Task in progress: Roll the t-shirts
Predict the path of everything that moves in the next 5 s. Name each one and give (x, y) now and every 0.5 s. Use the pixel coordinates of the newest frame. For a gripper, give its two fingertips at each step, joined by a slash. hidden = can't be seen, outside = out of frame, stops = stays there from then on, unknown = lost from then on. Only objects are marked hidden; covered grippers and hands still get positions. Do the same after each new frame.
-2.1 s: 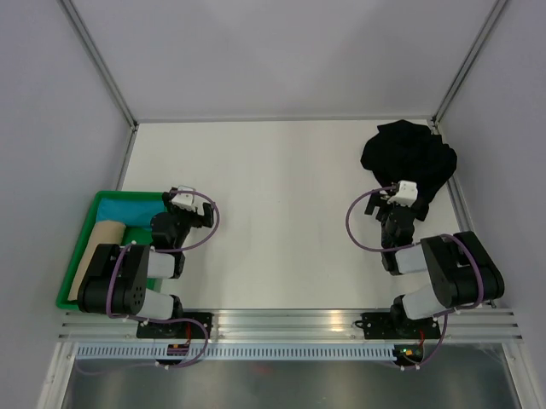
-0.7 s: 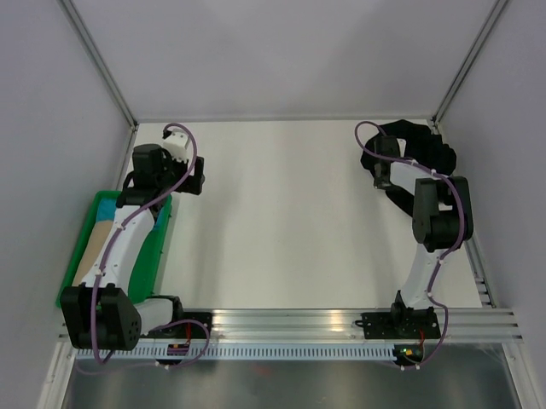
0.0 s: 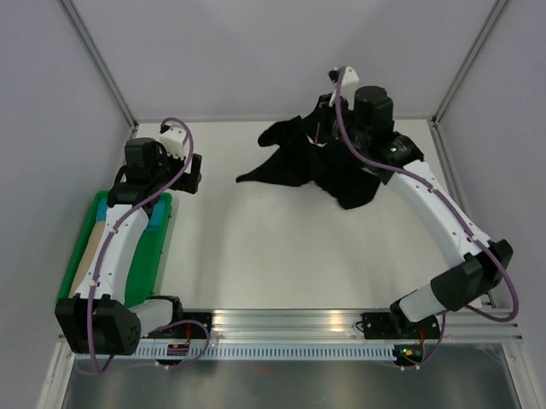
black t-shirt: (318, 162) (277, 189) (278, 204) (278, 208) (278, 208) (278, 208) (278, 208) (278, 208) (280, 207) (236, 212) (241, 210)
robot's left gripper: (172, 167)/(200, 176) (175, 168)/(202, 178) (178, 177)/(205, 187) (148, 184)/(177, 188) (147, 185)/(176, 189) (145, 185)/(175, 189) (142, 185)/(172, 189) (142, 185)/(172, 189) (142, 185)/(172, 189) (123, 166)/(156, 169) (195, 172)/(218, 188)
robot's right gripper: (299, 123)/(299, 123) (328, 110)/(328, 110) (322, 155)/(344, 155) (221, 251)/(234, 232) (222, 252)/(222, 252) (181, 210)/(181, 210) (222, 256)/(239, 236) (213, 268)/(223, 249) (221, 257)/(221, 257) (213, 141)/(213, 141) (329, 170)/(329, 170)

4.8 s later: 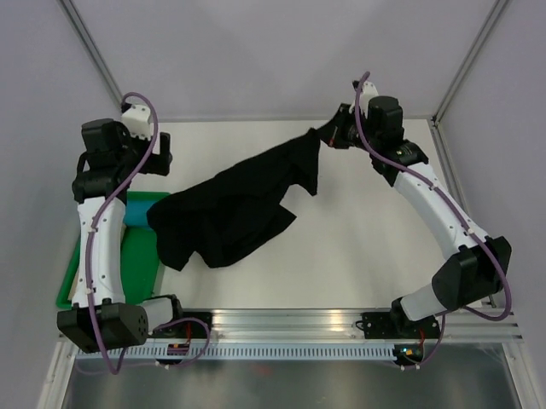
black t-shirt: (230, 204) (255, 218) (258, 215) (256, 162) (254, 155) (252, 186) (252, 186) (252, 184) (259, 176) (292, 189) (310, 195)
robot's left gripper: (142, 149)/(172, 157) (200, 211)/(220, 227) (218, 225)/(218, 225) (178, 112)/(178, 112) (181, 62)/(181, 62) (234, 147)/(249, 162) (242, 244)/(249, 269) (246, 246)/(249, 255) (236, 173)/(236, 173) (216, 181)/(221, 190) (204, 191)/(216, 205)
robot's right gripper: (315, 132)/(315, 132) (330, 176)/(330, 176) (333, 172)/(333, 172) (343, 130)/(343, 130) (324, 147)/(324, 147) (325, 186)/(325, 186) (331, 191)/(331, 191) (336, 191)/(336, 191) (352, 127)/(352, 127) (351, 129)/(351, 129) (340, 151)/(340, 151)

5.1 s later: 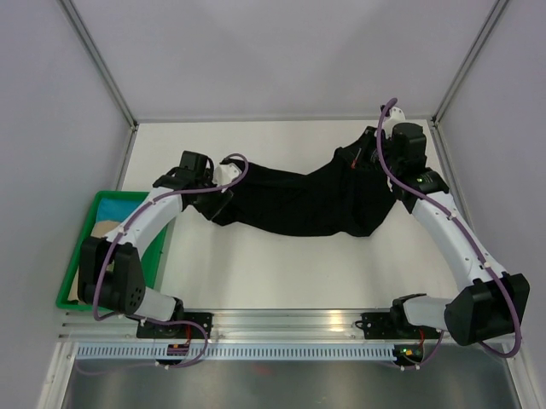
black t-shirt: (311, 195) (311, 196) (311, 196) (310, 196) (298, 158) (282, 114) (286, 165) (287, 197) (288, 191) stops
robot's left gripper: (206, 199)/(219, 212) (212, 214)/(219, 219) (214, 199)/(225, 205) (216, 209)/(216, 209) (197, 148)/(197, 148) (148, 48)/(148, 48) (189, 199)/(189, 199) (189, 228)/(189, 228) (196, 208)/(196, 208) (199, 198)/(199, 198) (198, 199)/(198, 199)
robot's right gripper: (341, 151)/(341, 151) (341, 154)/(341, 154) (342, 156)/(342, 156) (342, 155)/(342, 155) (343, 105)/(343, 105) (419, 16)/(419, 16) (383, 195)/(383, 195) (374, 240)/(374, 240) (375, 211)/(375, 211) (374, 207)/(374, 207) (362, 189)/(374, 195)

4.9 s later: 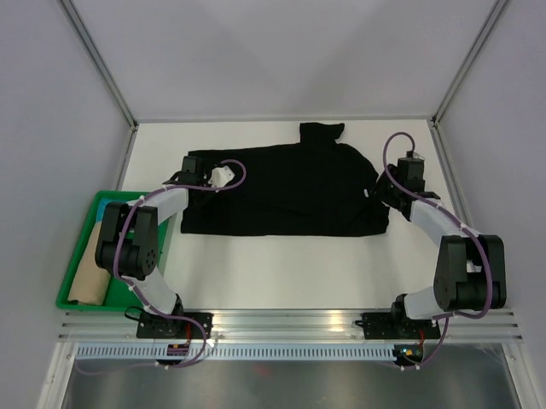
robot's left gripper: (198, 199)/(198, 199) (198, 199)/(198, 199) (199, 198)/(199, 198) (199, 197)/(199, 197) (199, 192)/(199, 192) (197, 190)/(200, 193) (190, 177)/(200, 186) (193, 205)/(202, 213) (193, 204)/(202, 212) (189, 208)/(199, 222) (186, 217)/(191, 226)
robot's right gripper: (370, 189)/(381, 195) (331, 210)/(344, 209) (346, 214)/(346, 214) (352, 197)/(352, 197) (354, 186)/(354, 186) (352, 178)/(352, 179) (350, 157)/(361, 161) (368, 209)/(368, 209) (385, 220)/(385, 220) (388, 208)/(400, 217) (375, 229)/(379, 231)

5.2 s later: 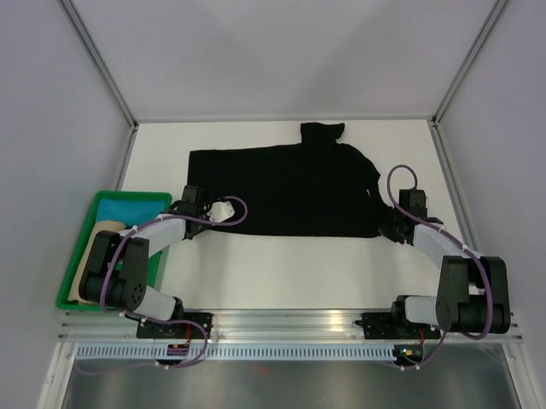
black t-shirt: (288, 188) (291, 201) (293, 222) (293, 222) (293, 222) (293, 223) (292, 227) (293, 235) (294, 241) stops
robot's left gripper: (191, 225)/(191, 225) (189, 238)/(189, 238) (180, 240)/(189, 260) (189, 170)/(206, 177) (185, 182)/(201, 184) (198, 184)/(198, 184) (198, 182)/(198, 182) (196, 201)/(196, 201) (191, 214)/(193, 218) (190, 204)/(194, 212) (190, 194)/(196, 204)
robot's right gripper: (382, 231)/(382, 231) (396, 237)/(396, 237) (406, 229)/(423, 249) (354, 156)/(370, 162) (338, 152)/(351, 156) (341, 159)/(341, 159) (354, 159)/(354, 159) (368, 202)/(368, 202) (369, 229)/(369, 229) (372, 230)/(383, 235) (343, 189)/(358, 190)

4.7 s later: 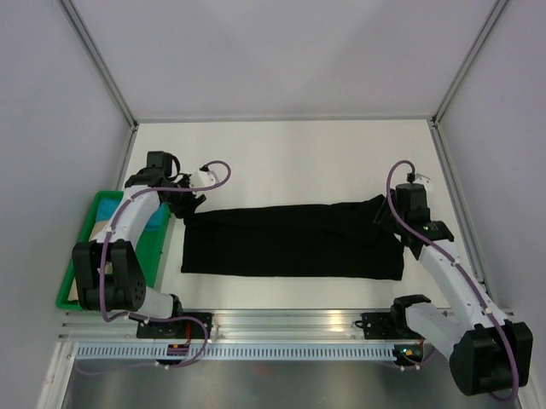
robot's left gripper: (189, 203)/(194, 212) (194, 206)/(198, 213) (195, 216)/(195, 217) (194, 217)/(194, 217) (191, 228)/(191, 228) (188, 227)/(188, 227) (187, 219)/(189, 228) (192, 221)/(195, 235) (195, 228)/(195, 228) (202, 192)/(202, 192) (201, 184)/(201, 184)
robot's right gripper: (376, 215)/(389, 220) (332, 196)/(346, 196) (330, 210)/(335, 210) (333, 210)/(333, 210) (332, 243)/(332, 243) (338, 251)/(338, 251) (334, 263)/(346, 262) (311, 238)/(323, 233) (281, 230)/(282, 229) (273, 229)/(273, 229) (274, 227)/(274, 227)

